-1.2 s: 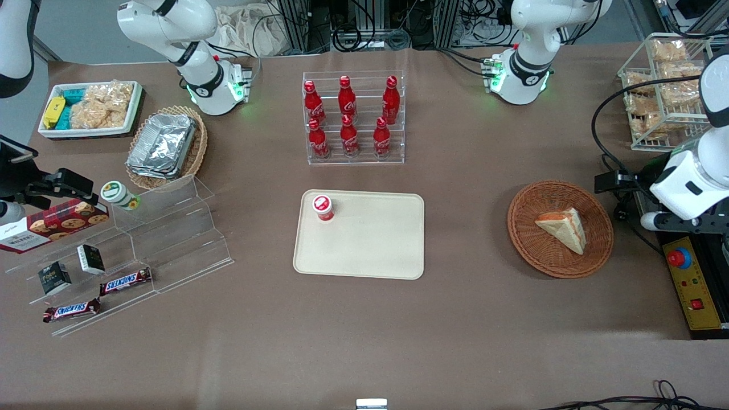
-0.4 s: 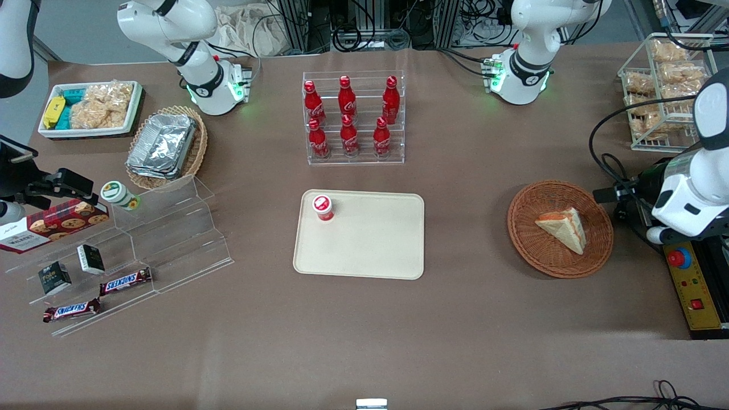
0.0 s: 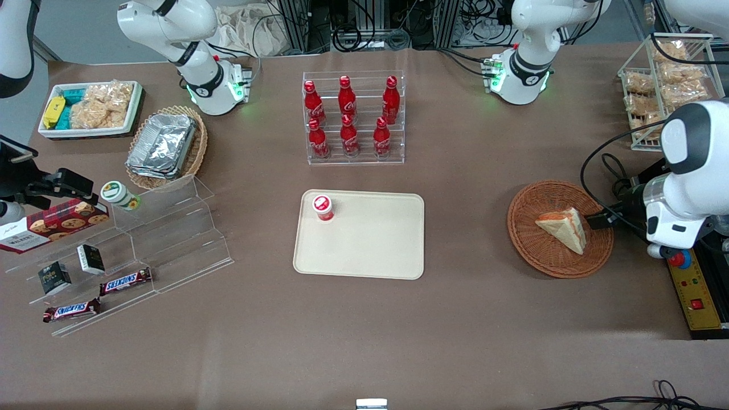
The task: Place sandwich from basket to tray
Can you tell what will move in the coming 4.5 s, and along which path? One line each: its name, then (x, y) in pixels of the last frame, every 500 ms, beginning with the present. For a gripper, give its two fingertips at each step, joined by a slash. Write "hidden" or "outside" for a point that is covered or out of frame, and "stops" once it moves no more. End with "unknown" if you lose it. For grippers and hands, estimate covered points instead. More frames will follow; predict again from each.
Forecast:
gripper: (591, 224)/(620, 205) (583, 234)/(600, 207) (571, 236)/(586, 209) (561, 237)/(576, 213) (576, 230)/(583, 219) (565, 230)/(569, 226) (462, 221)/(468, 219) (411, 222)/(416, 221) (407, 224)/(411, 224) (400, 228)/(416, 225)

